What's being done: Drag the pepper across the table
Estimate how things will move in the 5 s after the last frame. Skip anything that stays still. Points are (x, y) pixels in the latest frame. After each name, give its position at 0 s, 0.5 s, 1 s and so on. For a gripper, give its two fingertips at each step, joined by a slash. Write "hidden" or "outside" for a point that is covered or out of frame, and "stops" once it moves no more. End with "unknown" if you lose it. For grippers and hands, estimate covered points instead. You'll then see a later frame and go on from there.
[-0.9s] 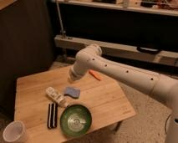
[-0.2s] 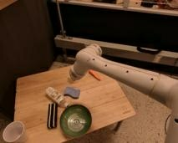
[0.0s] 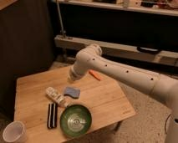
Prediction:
robot's right gripper: (71, 82)/(69, 85) (72, 82)/(69, 85) (72, 82)/(69, 85) (71, 82)/(69, 85) (74, 79)/(72, 82) (86, 68)/(83, 70) (86, 68)/(84, 70) (89, 65)/(88, 66) (95, 65)/(89, 70) (96, 66)/(87, 76) (96, 67)/(87, 77)

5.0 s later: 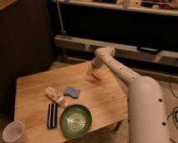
orange chili pepper: (94, 75) (94, 75) (93, 75) (94, 75) (95, 75) (97, 80) (99, 85) (100, 90) (102, 95) (104, 100) (105, 104)
robot's right gripper: (96, 67)/(87, 77) (96, 69)/(87, 78) (94, 72)/(88, 77) (91, 74)/(91, 75) (93, 75)/(93, 76) (95, 80)/(94, 81) (95, 84)/(95, 84) (98, 89)/(98, 89) (100, 94)/(99, 95) (101, 99)/(100, 99) (102, 103)/(102, 104)

